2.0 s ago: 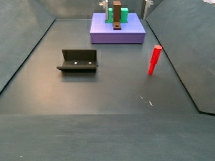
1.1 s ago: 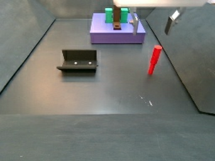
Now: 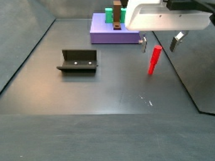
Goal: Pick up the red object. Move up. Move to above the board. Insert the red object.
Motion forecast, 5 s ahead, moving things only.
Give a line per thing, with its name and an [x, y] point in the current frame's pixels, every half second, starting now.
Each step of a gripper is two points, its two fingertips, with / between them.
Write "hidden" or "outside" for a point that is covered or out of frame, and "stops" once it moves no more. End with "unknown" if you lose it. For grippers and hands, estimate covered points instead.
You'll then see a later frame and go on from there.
red peg: [155, 59] [155, 59] [159, 60] [159, 57] [160, 54] [162, 45] [164, 36] [167, 7] hidden hidden hidden
gripper: [143, 51]/[170, 50] [142, 56]/[169, 56] [152, 57]/[164, 57] [151, 54]/[163, 54] [153, 52]/[164, 51] [152, 45]/[165, 44] [156, 37]/[168, 37] outside outside outside outside

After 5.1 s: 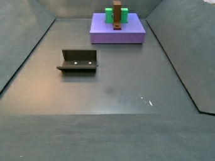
red peg: hidden [111, 3] [114, 5] [115, 9] [117, 11] [118, 12] [118, 14] [118, 16] [118, 17] [118, 18] [118, 19]
gripper: outside outside outside [110, 4]/[119, 3] [110, 7]/[119, 7] [113, 8]/[122, 8] [113, 12]/[122, 12] [114, 12]/[123, 12] [113, 13]/[122, 13] [113, 16]/[122, 16] [113, 17]/[122, 17]

